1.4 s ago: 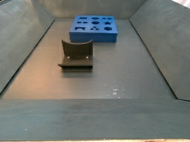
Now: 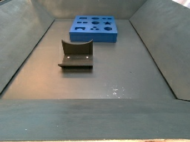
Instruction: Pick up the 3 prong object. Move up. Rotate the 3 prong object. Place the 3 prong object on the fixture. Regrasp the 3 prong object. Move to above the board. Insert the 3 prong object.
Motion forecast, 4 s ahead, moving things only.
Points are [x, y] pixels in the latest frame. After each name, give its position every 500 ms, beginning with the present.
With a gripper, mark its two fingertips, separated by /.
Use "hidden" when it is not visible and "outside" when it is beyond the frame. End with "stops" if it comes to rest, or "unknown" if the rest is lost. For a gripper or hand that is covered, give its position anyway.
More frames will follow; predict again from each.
red three-prong object: hidden hidden hidden hidden hidden [93, 11] [95, 16] [95, 18] [95, 19]
gripper: outside outside outside outside outside/[99, 1] [92, 9]/[97, 12] [94, 13]/[99, 15] [93, 13]/[97, 16] [94, 19]/[98, 22]

